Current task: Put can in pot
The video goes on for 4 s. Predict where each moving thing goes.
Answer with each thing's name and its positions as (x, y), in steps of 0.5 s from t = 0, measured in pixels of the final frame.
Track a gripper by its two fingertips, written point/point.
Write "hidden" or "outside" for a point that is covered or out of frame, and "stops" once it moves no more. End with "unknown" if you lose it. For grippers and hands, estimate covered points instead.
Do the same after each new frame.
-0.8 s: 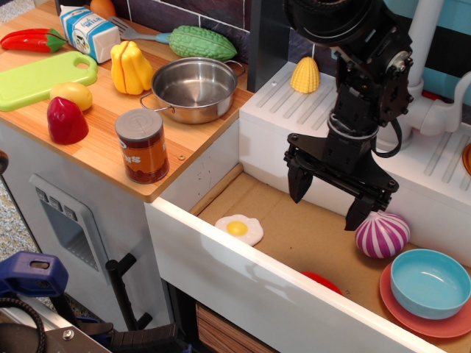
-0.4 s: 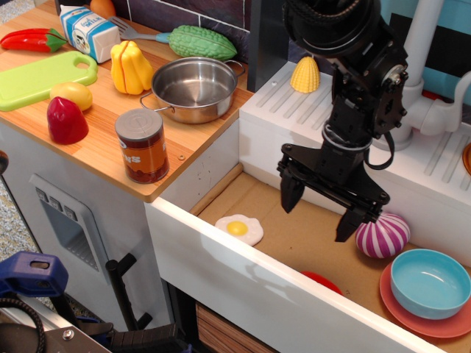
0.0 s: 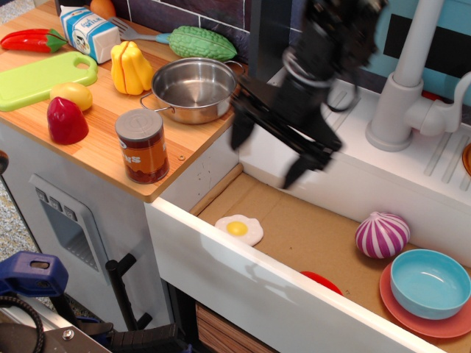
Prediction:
orange bean can: (143, 146) (143, 146) (143, 146) (142, 145) (140, 144) (133, 113) (153, 62) (190, 51) (207, 68)
black robot gripper: (234, 149)/(284, 188) (178, 134)/(225, 171) (122, 119)/(165, 154) (108, 113)/(149, 146) (114, 126)/(151, 154) (110, 102)/(145, 128) (132, 52)/(165, 78) (166, 32)/(197, 60) (174, 33)/(205, 61)

